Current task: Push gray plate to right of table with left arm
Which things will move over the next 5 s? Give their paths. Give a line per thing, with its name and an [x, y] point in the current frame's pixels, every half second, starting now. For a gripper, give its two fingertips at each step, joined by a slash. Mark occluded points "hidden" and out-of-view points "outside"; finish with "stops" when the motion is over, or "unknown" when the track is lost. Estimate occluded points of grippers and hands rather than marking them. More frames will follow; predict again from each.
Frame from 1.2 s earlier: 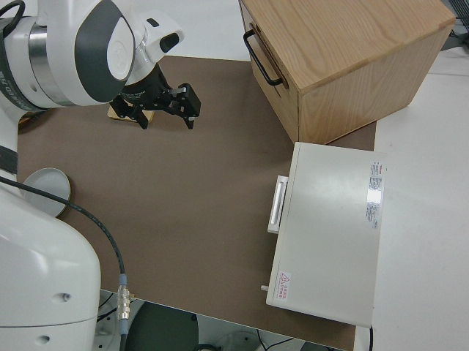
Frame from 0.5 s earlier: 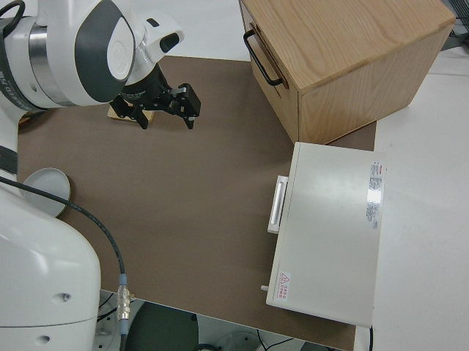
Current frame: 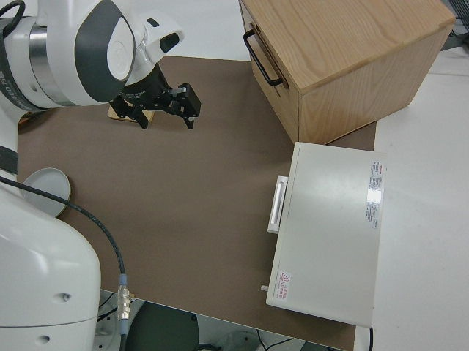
gray plate: [45, 194] [45, 194] [45, 194] [45, 194] [46, 192] [48, 190] [50, 188] [77, 190] [107, 192] [137, 195] [163, 199]
left gripper: outside [10, 186]/[6, 199] [14, 188]/[11, 197] [19, 190]/[17, 195] [24, 189]/[22, 193] [28, 187]/[26, 191] [32, 186]/[30, 190] [58, 188]/[55, 192] [86, 192]/[84, 194] [114, 195]/[112, 197] [139, 200]/[137, 203]

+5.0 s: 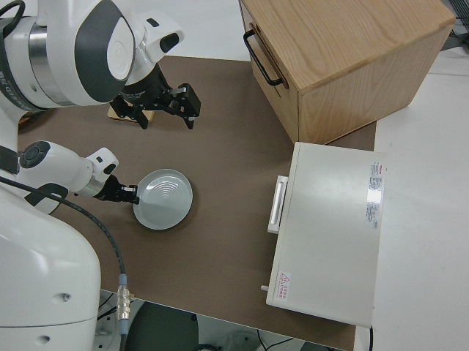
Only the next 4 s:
gray plate: [163, 199] [168, 200] [174, 202] [179, 203] stops
left gripper: [139, 200]/[137, 203] [143, 195]/[140, 196] [147, 189]/[143, 188] [142, 182]/[136, 180] [101, 167]/[85, 166] [62, 154]/[37, 153] outside outside outside

